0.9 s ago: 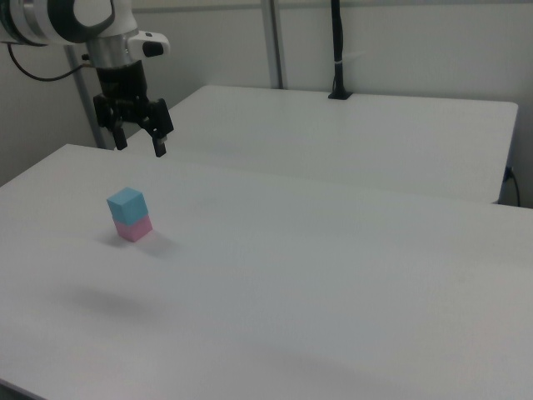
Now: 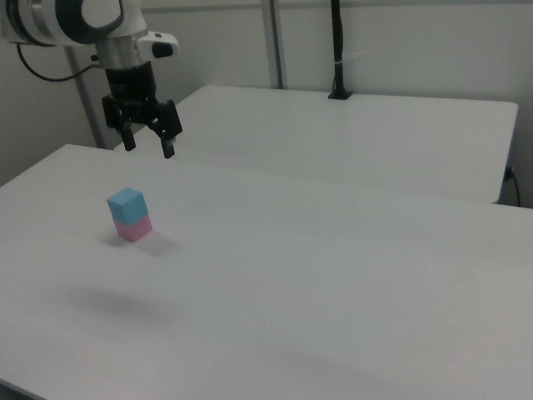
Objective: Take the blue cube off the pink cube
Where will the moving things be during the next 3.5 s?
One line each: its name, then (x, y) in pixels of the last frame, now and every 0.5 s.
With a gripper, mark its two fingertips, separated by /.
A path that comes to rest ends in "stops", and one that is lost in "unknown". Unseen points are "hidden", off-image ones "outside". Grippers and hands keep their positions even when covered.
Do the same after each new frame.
blue cube: (127, 206) (127, 206) (127, 206) (136, 207) (157, 210) (178, 212) (195, 223) (209, 234)
gripper: (169, 156)/(134, 150) (146, 167)/(117, 159) (126, 194)/(104, 183) (133, 206)/(113, 194) (136, 204)/(123, 199) (181, 209)/(165, 206) (215, 229)/(200, 224) (217, 208)/(191, 201)

